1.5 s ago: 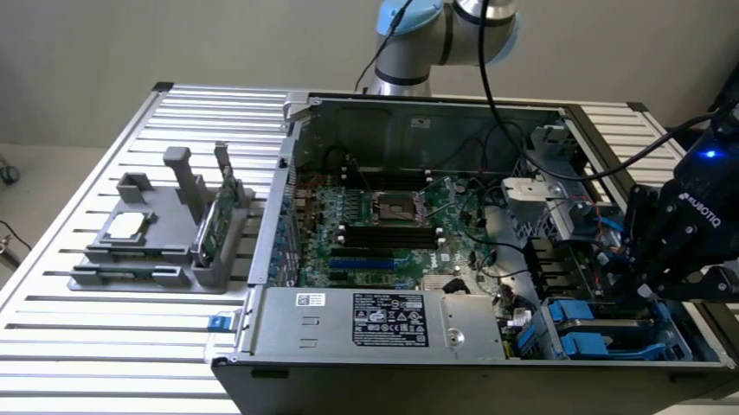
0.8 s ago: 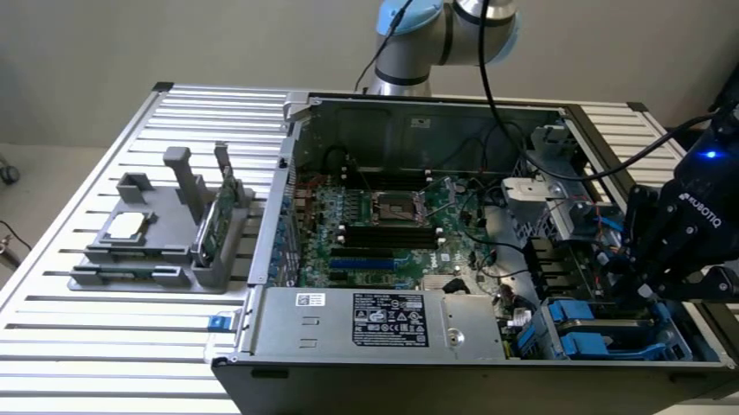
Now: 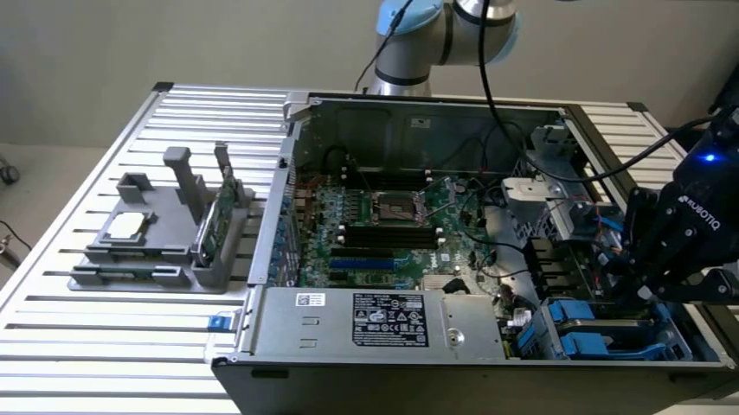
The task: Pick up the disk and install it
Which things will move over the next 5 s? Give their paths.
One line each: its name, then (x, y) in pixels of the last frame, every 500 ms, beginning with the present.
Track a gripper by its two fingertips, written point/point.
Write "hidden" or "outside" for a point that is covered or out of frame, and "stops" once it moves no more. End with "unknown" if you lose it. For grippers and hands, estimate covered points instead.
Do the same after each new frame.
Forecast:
gripper: (618, 308)/(615, 302) (618, 308)/(615, 302) (618, 308)/(615, 302) (621, 305)/(618, 299) (635, 294)/(631, 289) (641, 287)/(638, 281) (645, 283)/(641, 278) (649, 275)/(645, 269) (631, 274)/(628, 268) (610, 273)/(607, 267) (602, 272)/(599, 266)

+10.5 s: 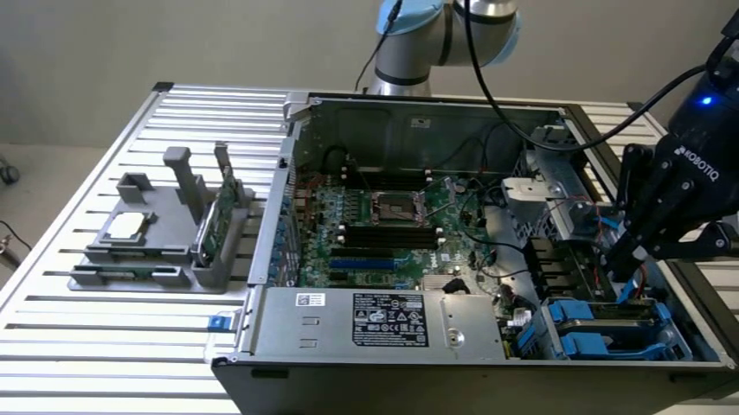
gripper: (615, 274)/(611, 269) (616, 278)/(609, 265) (616, 278)/(609, 265) (616, 279)/(609, 267) (616, 280)/(609, 268) (614, 277)/(611, 271) (616, 286)/(612, 280) (612, 294)/(609, 289) (609, 299)/(606, 293) stops

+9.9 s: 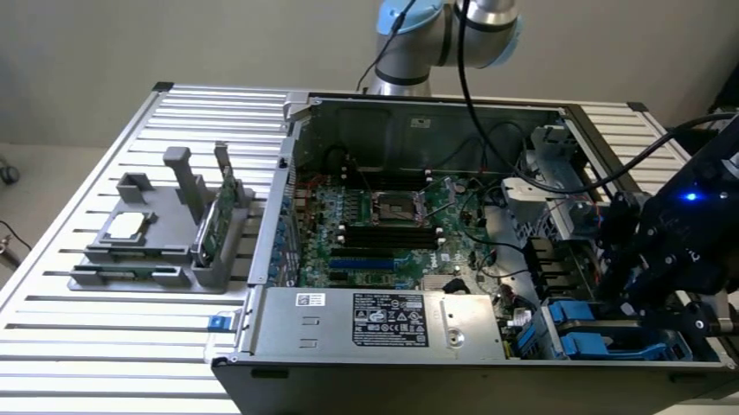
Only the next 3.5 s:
gripper: (603, 312)/(598, 303) (610, 313)/(601, 293) (620, 305)/(610, 285) (622, 304)/(611, 284) (623, 304)/(612, 283) (618, 303)/(608, 283) (594, 294)/(594, 293) (576, 294)/(576, 293)

